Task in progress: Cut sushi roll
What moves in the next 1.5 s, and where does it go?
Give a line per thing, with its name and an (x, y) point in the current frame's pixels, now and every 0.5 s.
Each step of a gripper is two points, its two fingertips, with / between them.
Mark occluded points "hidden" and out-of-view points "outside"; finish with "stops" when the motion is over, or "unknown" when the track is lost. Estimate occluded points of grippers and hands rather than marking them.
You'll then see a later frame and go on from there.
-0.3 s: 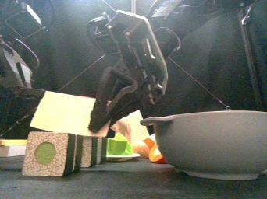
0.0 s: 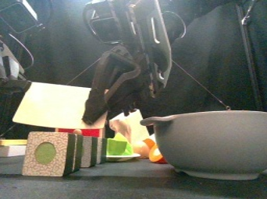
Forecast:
wooden toy cleaver: (62, 106) (61, 111) (60, 124) (60, 137)
left gripper: (30, 85)/(32, 84) (25, 92)/(28, 91) (23, 106)/(25, 105) (21, 120)/(23, 118)
right gripper: (87, 123)/(91, 122) (89, 125)/(93, 124) (90, 136)/(94, 135) (91, 147)/(95, 146)

